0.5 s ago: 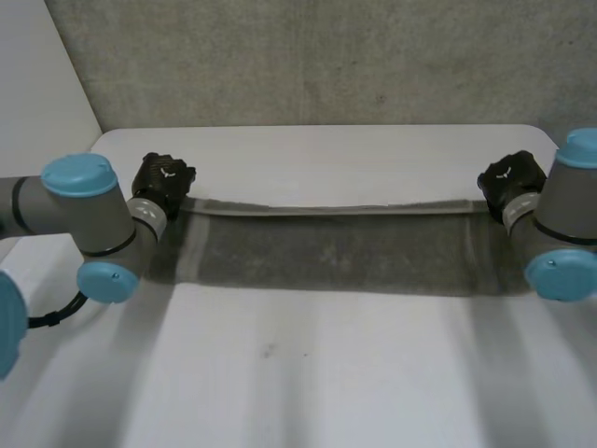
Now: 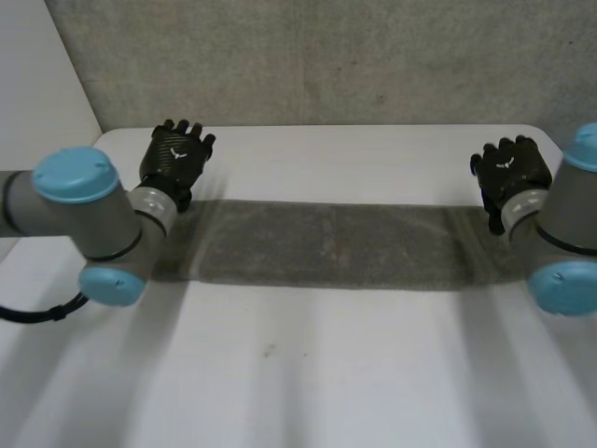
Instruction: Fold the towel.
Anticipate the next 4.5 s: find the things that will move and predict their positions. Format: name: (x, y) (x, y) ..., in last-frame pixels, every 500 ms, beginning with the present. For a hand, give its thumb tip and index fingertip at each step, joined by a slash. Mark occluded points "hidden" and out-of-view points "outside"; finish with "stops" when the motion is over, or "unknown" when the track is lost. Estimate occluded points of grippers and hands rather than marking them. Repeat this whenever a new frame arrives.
gray towel: (340, 245) (338, 244) (336, 244) (390, 256) (353, 256) (339, 259) (337, 264) (336, 268) stops
left robot hand: (184, 206)/(211, 138) (178, 229)/(202, 153) (173, 252)/(193, 168) (172, 257)/(192, 171) (173, 257)/(194, 172) (191, 244)/(207, 155) (212, 227)/(224, 134) (241, 231)/(250, 138) (281, 266)/(288, 178) (305, 287)/(312, 203)
right robot hand: (496, 231)/(475, 161) (506, 246)/(490, 196) (517, 262)/(505, 230) (543, 198)/(534, 167) (311, 230)/(312, 211) (291, 234)/(288, 216) (341, 223)/(330, 204) (369, 231)/(352, 201) (364, 267)/(344, 213) (362, 289)/(339, 219)

